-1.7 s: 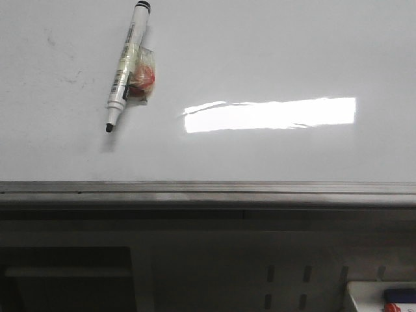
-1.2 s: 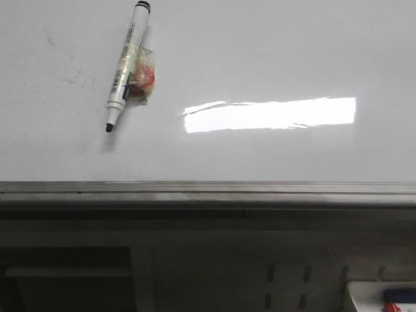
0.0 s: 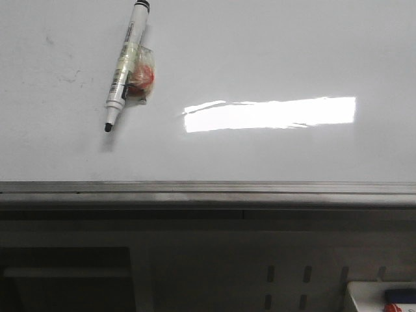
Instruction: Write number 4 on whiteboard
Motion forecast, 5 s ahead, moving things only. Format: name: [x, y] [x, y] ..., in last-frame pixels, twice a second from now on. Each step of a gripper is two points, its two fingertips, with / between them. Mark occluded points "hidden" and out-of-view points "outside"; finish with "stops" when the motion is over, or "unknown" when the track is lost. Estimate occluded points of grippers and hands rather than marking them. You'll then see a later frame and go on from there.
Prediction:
white marker with taped red magnet: [130, 68] [130, 68] [130, 68] [130, 68] [132, 67] [141, 56] [140, 49] [153, 65] [150, 82] [147, 98] [225, 80]
left gripper: outside outside outside [122, 82]/[78, 92] [128, 107]/[107, 112] [112, 112]/[98, 92] [85, 119]/[84, 75] [94, 134]/[95, 79] [84, 99]/[88, 48] [73, 65]/[82, 17] outside
right gripper: outside outside outside outside outside outside outside [105, 64]/[125, 64] [119, 78]/[137, 75] [133, 92]/[150, 86] [219, 76]/[231, 73]

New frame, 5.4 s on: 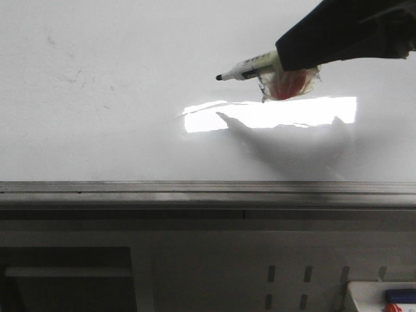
white marker with taped red magnet: [283, 64] [276, 62] [268, 85] [240, 144] [275, 115] [298, 68] [311, 36] [289, 65] [293, 103] [298, 142] [245, 22]
right gripper: [280, 57]/[288, 56] [272, 55]/[280, 55] [264, 81]/[272, 78] [236, 138]/[246, 135] [273, 108]/[282, 107] [299, 58]/[307, 58] [314, 24]/[321, 25] [287, 58]/[294, 57] [291, 97]/[299, 94] [296, 135]/[304, 132] [255, 7]/[267, 4]

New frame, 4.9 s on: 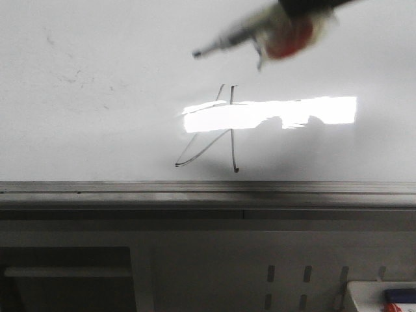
white marker with taped red magnet: [276, 21] [120, 25] [20, 3] [43, 5] [65, 7] [77, 16] [79, 63] [84, 66] [85, 72] [81, 76] [81, 76]
left gripper: outside outside outside outside outside [100, 52]/[79, 61] [91, 99]/[72, 107] [101, 100]/[82, 108] [99, 62]/[57, 82] [79, 8]/[17, 39] outside
right gripper: [285, 8]/[295, 5] [136, 5]/[155, 1] outside outside outside outside outside outside outside outside outside

